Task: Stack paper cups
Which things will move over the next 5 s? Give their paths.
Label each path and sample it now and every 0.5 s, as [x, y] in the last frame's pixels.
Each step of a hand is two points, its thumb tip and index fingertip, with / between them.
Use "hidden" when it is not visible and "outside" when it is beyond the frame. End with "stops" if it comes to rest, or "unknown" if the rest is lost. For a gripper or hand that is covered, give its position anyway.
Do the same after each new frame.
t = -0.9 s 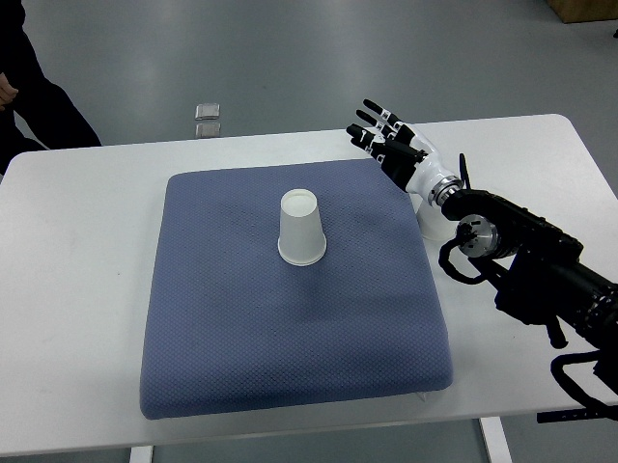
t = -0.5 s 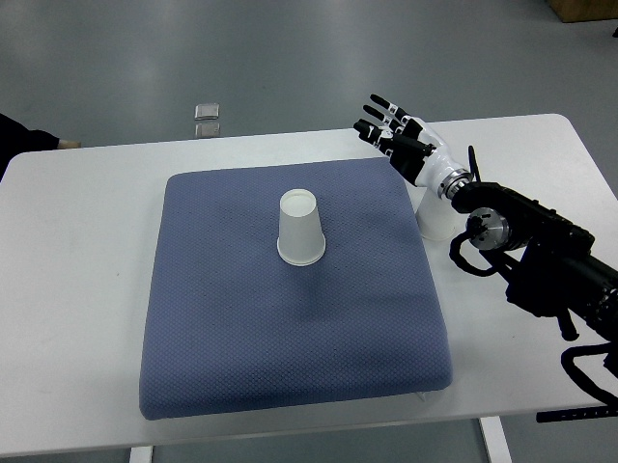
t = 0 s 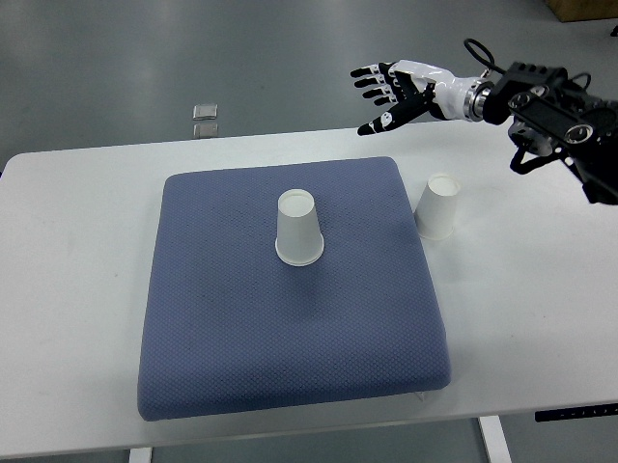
white paper cup: [439, 207] [439, 207] [439, 207] [439, 207] [439, 207] [439, 207] [439, 207] [440, 206] [444, 172] [441, 54] [343, 63]
black and white robot hand: [359, 132]/[351, 74] [432, 83]/[385, 35] [478, 87]/[414, 41] [481, 158]/[429, 118] [456, 198]/[420, 158] [454, 211]/[422, 171] [451, 215]/[420, 175] [448, 214]/[422, 181] [452, 175]/[431, 152] [460, 49]/[433, 26] [361, 64]/[324, 41]

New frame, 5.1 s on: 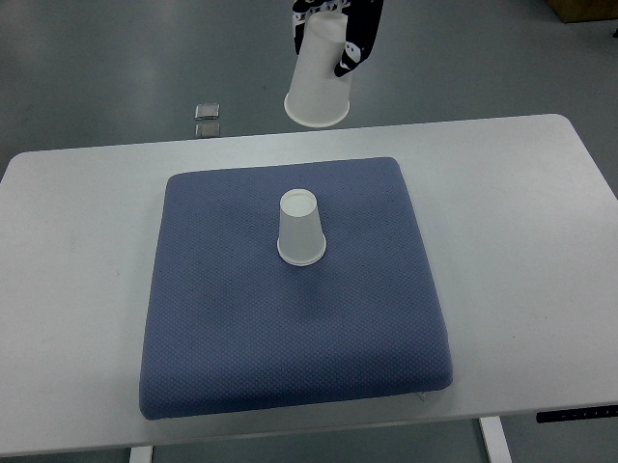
white paper cup: [320, 71] [291, 149] [308, 168] [304, 170] [303, 172] [301, 175] [303, 180] [303, 194] [302, 211] [301, 224] [301, 224]
black and white robot hand: [337, 74]/[297, 51] [303, 150]/[268, 132] [318, 170]/[284, 155] [314, 172]/[280, 157] [314, 175]/[280, 158] [314, 178]/[280, 159] [316, 185]/[282, 163] [308, 178]/[273, 150] [297, 167]/[261, 133] [293, 144]/[263, 103] [319, 87]/[321, 40]

